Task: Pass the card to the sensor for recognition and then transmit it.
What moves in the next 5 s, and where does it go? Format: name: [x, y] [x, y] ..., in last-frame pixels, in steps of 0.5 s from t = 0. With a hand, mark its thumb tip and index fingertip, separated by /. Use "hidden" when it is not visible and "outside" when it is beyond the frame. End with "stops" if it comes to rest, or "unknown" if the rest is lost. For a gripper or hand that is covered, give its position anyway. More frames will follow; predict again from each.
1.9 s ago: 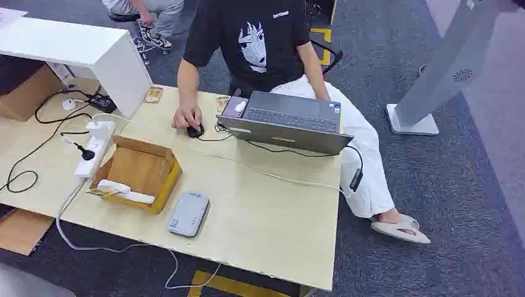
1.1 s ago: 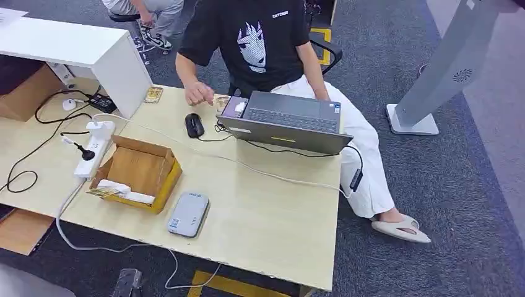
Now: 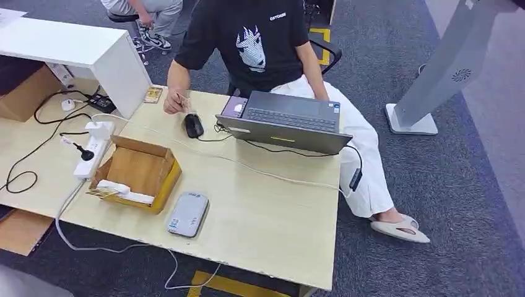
gold printed card: [185, 104] [166, 94] [133, 102] [104, 133] [112, 158] [125, 168] [146, 183] [171, 201] [175, 206] stops
left robot hand: outside outside outside [91, 178]/[68, 131] [109, 168]/[104, 152] [122, 171]/[119, 161] [143, 185]/[141, 175] [169, 204]/[168, 193] [173, 209]/[174, 198] stops
human hand on the right: [184, 101]/[182, 110] [163, 91]/[159, 100] [131, 100]/[124, 106] [109, 130]/[98, 132] [130, 149]/[117, 153] [194, 114]/[188, 119] [222, 99]/[220, 105] [224, 100]/[225, 109] [224, 102]/[224, 112] [223, 106]/[223, 115] [222, 109]/[221, 118]

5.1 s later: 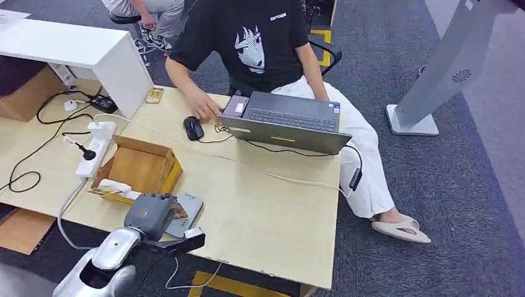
gold printed card: [173, 209] [158, 183] [128, 144] [106, 125] [100, 111] [176, 102] [200, 108] stops
left robot hand: [171, 212]/[174, 200] [156, 186]/[159, 175] [125, 148]/[126, 136] [100, 130]/[101, 119] [92, 125]/[95, 103] [96, 149]/[89, 101] [101, 165]/[94, 112] [110, 196]/[117, 143] [113, 214]/[125, 162] [122, 228]/[131, 177] [129, 231]/[134, 181]
human hand on the right: [221, 109]/[221, 118] [221, 108]/[217, 122] [177, 128]/[159, 149] [121, 122]/[110, 133] [111, 111]/[101, 120] [175, 98]/[172, 105] [229, 95]/[217, 112] [224, 107]/[211, 118] [174, 123]/[163, 128] [149, 133]/[133, 134] [151, 144]/[134, 148]

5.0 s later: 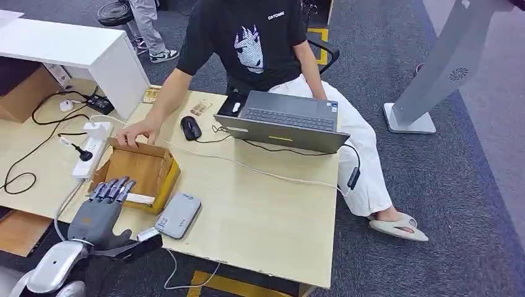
gold printed card: hidden hidden hidden [134, 204] [135, 204] [124, 184] [105, 156] [85, 137] [115, 119] [156, 101] [201, 104]
left robot hand: [129, 231]/[134, 181] [130, 224]/[134, 177] [129, 212]/[134, 175] [129, 208]/[133, 195] [130, 208]/[134, 195] [119, 187]/[121, 172] [98, 159]/[100, 144] [79, 140]/[80, 125] [75, 154]/[51, 129] [75, 177]/[21, 137] [57, 205]/[0, 164]
human hand on the right: [151, 144]/[134, 148] [151, 147]/[133, 150] [149, 151]/[131, 153] [149, 151]/[131, 153] [149, 151]/[131, 153] [150, 151]/[133, 154] [101, 130]/[101, 142] [79, 121]/[81, 141] [112, 109]/[113, 127] [159, 95]/[156, 108] [205, 98]/[199, 104]

